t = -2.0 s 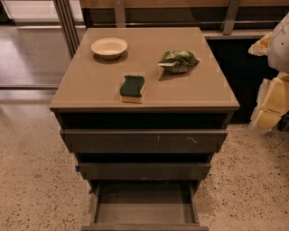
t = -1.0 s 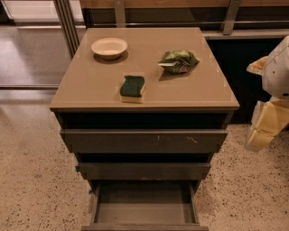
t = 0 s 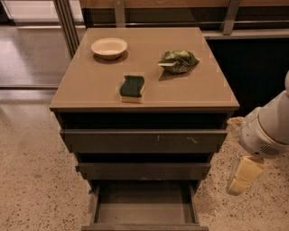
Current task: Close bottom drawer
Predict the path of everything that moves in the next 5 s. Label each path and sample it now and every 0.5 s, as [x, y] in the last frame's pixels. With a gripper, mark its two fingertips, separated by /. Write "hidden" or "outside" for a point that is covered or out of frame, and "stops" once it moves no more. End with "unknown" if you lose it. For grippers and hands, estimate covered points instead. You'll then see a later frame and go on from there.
robot gripper: [228, 121]/[232, 193] [226, 123]/[229, 194] [217, 132]/[220, 198] [210, 140]/[211, 204] [206, 148]/[206, 211] [203, 157]/[201, 218] [200, 166]/[196, 227] [197, 176]/[194, 229] [196, 180]/[193, 229] [191, 183]/[189, 229] [186, 189]/[185, 229]

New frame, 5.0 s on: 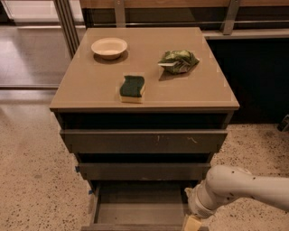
robot gripper: [186, 189]/[185, 229] [186, 195]/[184, 229] [185, 196]/[182, 229] [183, 197]/[179, 229] [182, 201]/[178, 229] [183, 202]/[178, 229] [184, 205]/[178, 229] [183, 208]/[177, 229] [180, 209]/[173, 229] [177, 208]/[170, 229] [175, 209]/[167, 229]

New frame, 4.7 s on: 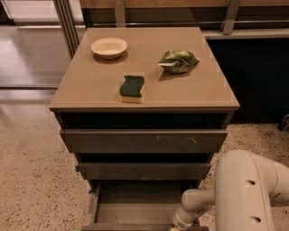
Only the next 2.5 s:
grey wooden drawer: [144, 208] [144, 208] [144, 208] [144, 208] [144, 212] [144, 216]
robot gripper: [177, 209]/[170, 229] [173, 209]/[166, 229] [172, 210]/[165, 229] [174, 214]/[167, 229] outside outside

